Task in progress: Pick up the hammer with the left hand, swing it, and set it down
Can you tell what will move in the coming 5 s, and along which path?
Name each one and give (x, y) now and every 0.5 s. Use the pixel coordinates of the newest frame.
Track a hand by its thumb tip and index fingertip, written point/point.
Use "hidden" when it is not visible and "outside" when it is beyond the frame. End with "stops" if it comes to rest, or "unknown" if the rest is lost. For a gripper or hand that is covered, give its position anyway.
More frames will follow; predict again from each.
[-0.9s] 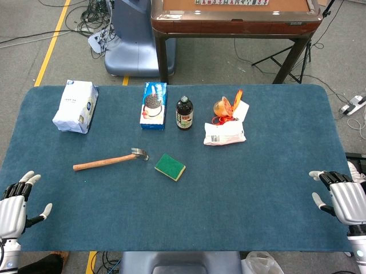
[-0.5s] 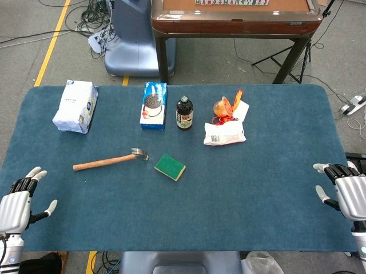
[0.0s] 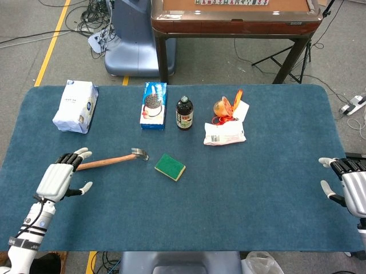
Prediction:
wooden-handled claw hammer: (113, 160) (113, 160) (113, 160) (113, 160) (113, 160) (113, 160) (113, 160) (111, 159) (116, 156) (124, 150) (136, 162)
left robot hand: (91, 183)/(91, 153) (113, 177)/(117, 148) (120, 172)/(119, 151) (125, 167)/(120, 152) (126, 164)/(121, 153) (124, 163)/(121, 153) (121, 162)/(121, 154) (120, 160)/(120, 153) (128, 156)/(129, 146) (136, 152)/(138, 141) (146, 166)/(151, 155)
right robot hand: (322, 182)/(319, 160) (329, 184)/(327, 162) (333, 185)/(331, 164) (336, 186)/(335, 165) (338, 187)/(336, 165) (339, 187)/(337, 166) (337, 187)/(336, 166) (339, 188)/(337, 167) (339, 188)/(338, 167) (336, 188)/(335, 166) (335, 190)/(334, 167)

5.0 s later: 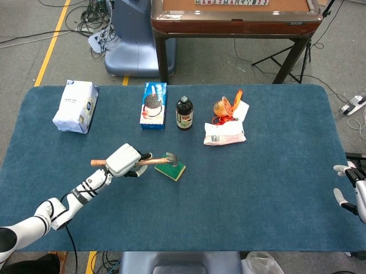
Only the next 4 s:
wooden-handled claw hammer: (136, 162) (137, 167) (134, 160) (133, 162) (136, 167) (121, 159) (106, 157) (110, 166) (113, 172)
left robot hand: (146, 166)/(151, 155) (148, 170)/(153, 162) (144, 164)/(148, 153) (144, 166)/(148, 155) (147, 170)/(152, 162) (133, 162)/(136, 152) (120, 158)/(122, 149) (110, 163)/(112, 141) (104, 166)/(106, 136)

